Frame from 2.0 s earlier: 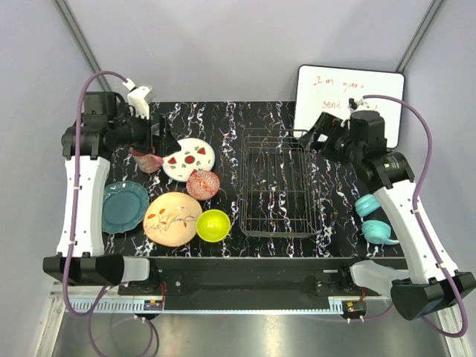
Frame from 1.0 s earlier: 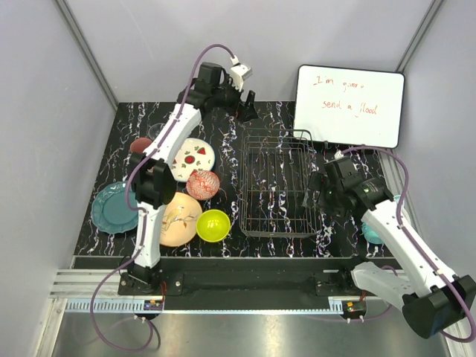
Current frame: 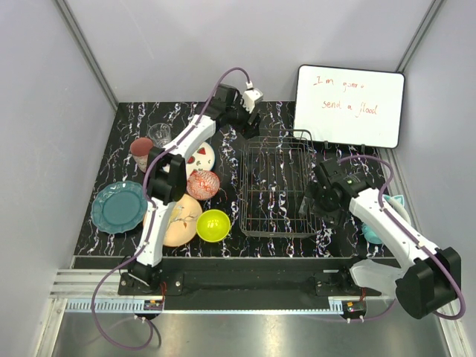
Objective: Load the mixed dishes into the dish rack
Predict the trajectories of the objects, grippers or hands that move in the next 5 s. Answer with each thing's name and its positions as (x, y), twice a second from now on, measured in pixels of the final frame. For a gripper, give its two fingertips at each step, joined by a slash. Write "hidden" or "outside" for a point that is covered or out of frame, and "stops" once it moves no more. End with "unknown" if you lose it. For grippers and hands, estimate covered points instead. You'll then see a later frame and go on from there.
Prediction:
robot's left gripper: (247, 122)/(259, 134) (238, 136)/(249, 147) (230, 138)/(241, 149) (225, 146)/(235, 156) (221, 154)/(231, 163) (216, 169)/(224, 177) (233, 106)/(243, 118) (239, 138)/(247, 147) (231, 153)/(238, 161) (224, 162)/(231, 170) (219, 170)/(227, 177)
robot's right gripper: (302, 217)/(326, 226) (308, 213)/(329, 221) (318, 195)/(337, 204) (315, 182)/(335, 190) (302, 161)/(323, 169) (298, 119)/(320, 128) (314, 173)/(338, 186) (309, 200)/(332, 214) (311, 201)/(334, 215) (322, 179)/(343, 193) (319, 166)/(339, 179)

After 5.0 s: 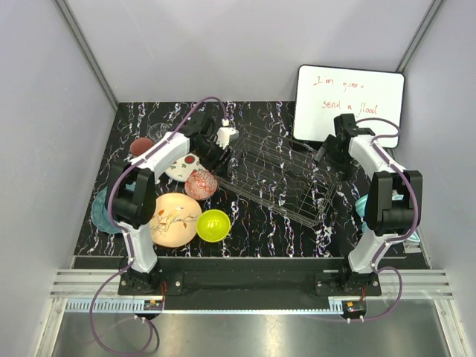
red and blue patterned bowl: (201, 184) (201, 185) (201, 185) (201, 185) (199, 185) (197, 183) hidden (225, 118) (273, 119) (294, 126) (289, 140)
robot's left gripper: (219, 170)/(227, 177) (204, 145)/(221, 159) (184, 187)/(200, 198) (198, 186)/(210, 201) (202, 187)/(212, 201) (207, 190)/(207, 190) (197, 180)/(197, 180) (235, 123)/(235, 123) (287, 111)/(287, 111) (297, 125)/(297, 125) (295, 141)/(295, 141)
robot's right gripper: (319, 166)/(339, 179) (321, 158)/(342, 171) (326, 155)/(347, 170) (325, 164)/(346, 178) (326, 164)/(347, 179) (327, 165)/(348, 180) (330, 168)/(352, 184) (320, 134)/(340, 147) (353, 144)/(373, 161) (353, 169)/(372, 186) (342, 174)/(360, 190)

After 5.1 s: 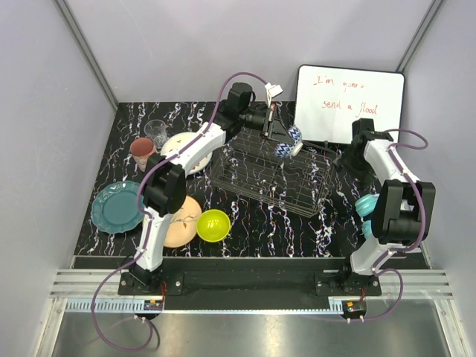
wire dish rack: (272, 169) (262, 164) stops
red and blue patterned bowl: (289, 141) (303, 131) (309, 143) (306, 153) (303, 163) stops
lime green bowl: (213, 225) (213, 225) (213, 225) (213, 225) (213, 225) (213, 225) (213, 225) (213, 225) (213, 224) (221, 209) (253, 162)
robot's left gripper: (294, 142)/(294, 142) (309, 131)/(309, 131) (314, 141)/(314, 140) (309, 148)/(311, 145) (304, 156)/(311, 146) (283, 138)/(295, 136) (218, 194)/(227, 218) (216, 216)/(223, 240) (216, 225)/(223, 246) (223, 228)/(224, 229) (258, 161)/(259, 162)
robot's right gripper: (339, 172)/(358, 189) (325, 163)/(342, 180) (341, 146)/(358, 167) (337, 151)/(353, 172) (336, 151)/(352, 172) (336, 157)/(352, 177) (334, 166)/(350, 187) stops

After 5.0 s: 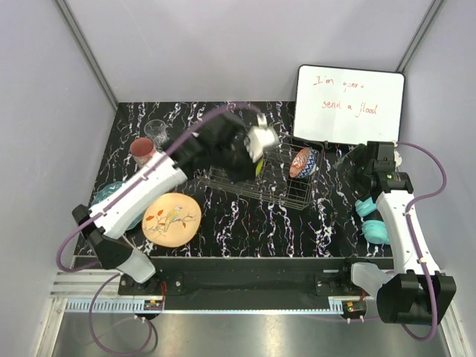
lime green bowl: (250, 162) (289, 159) (305, 161) (300, 175) (297, 181) stops
robot's left gripper: (254, 176)/(255, 177) (303, 151)/(303, 151) (315, 155)/(316, 155) (310, 172)/(311, 171) (304, 177)/(314, 170) (301, 174)/(313, 167) (243, 132)/(254, 131) (214, 141)/(227, 143) (212, 144)/(225, 147) (202, 136)/(215, 139) (203, 160)/(213, 162)

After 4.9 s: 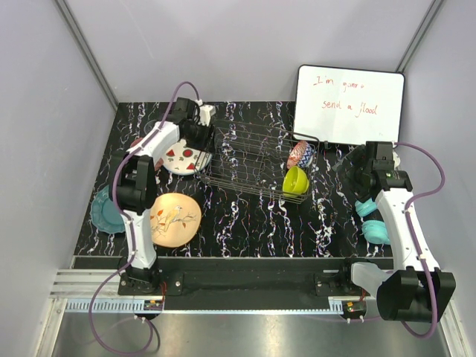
wire dish rack: (259, 161) (260, 165) (263, 170) (267, 181) (270, 189) stops
red and blue patterned bowl: (300, 155) (302, 156) (303, 157) (308, 171) (312, 180) stops
lime green bowl: (295, 181) (299, 183) (304, 185) (309, 199) (312, 210) stops
pink mug: (146, 155) (146, 155) (146, 155) (146, 155) (146, 155) (146, 155) (145, 153) hidden hidden hidden (140, 141)
robot's left gripper: (204, 150)/(214, 152) (202, 176)/(212, 179) (208, 193)/(216, 197) (207, 202)/(213, 206) (206, 203)/(222, 213) (193, 156)/(212, 165) (164, 178)/(183, 174) (158, 175)/(178, 172) (154, 171)/(175, 169) (160, 174)/(180, 169) (161, 174)/(182, 167)
robot's right gripper: (334, 170)/(351, 190) (333, 170)/(350, 190) (334, 173)/(350, 193) (334, 174)/(350, 194) (334, 174)/(350, 194) (332, 162)/(349, 182) (331, 152)/(347, 172) (328, 149)/(343, 169) (325, 152)/(340, 171) (323, 151)/(338, 170) (320, 143)/(335, 161)

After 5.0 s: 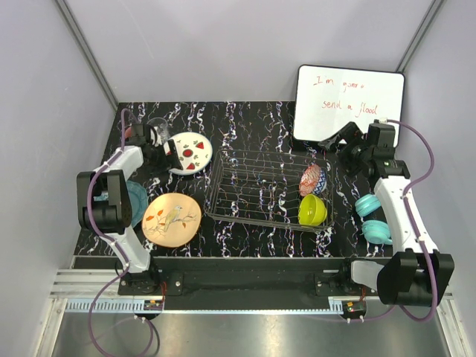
white watermelon-pattern plate: (186, 153) (186, 153) (189, 153) (199, 154) (210, 156) (219, 152) (220, 151) (215, 151) (215, 151) (216, 151) (220, 150)
robot's left gripper: (161, 175)/(181, 168) (159, 168)/(180, 162) (167, 170)/(181, 166) (181, 170)/(185, 169) (184, 167)/(186, 167) (198, 149)/(198, 149) (195, 150)/(206, 149) (189, 147)/(201, 144) (184, 147)/(195, 145) (186, 155)/(196, 152) (199, 148)/(209, 146)
robot's right gripper: (321, 144)/(335, 162) (320, 135)/(334, 153) (320, 136)/(333, 154) (319, 137)/(333, 155) (319, 137)/(333, 155) (274, 126)/(288, 140) (257, 129)/(270, 140) (246, 131)/(261, 141) (242, 133)/(257, 143) (233, 139)/(248, 149) (230, 139)/(245, 149)

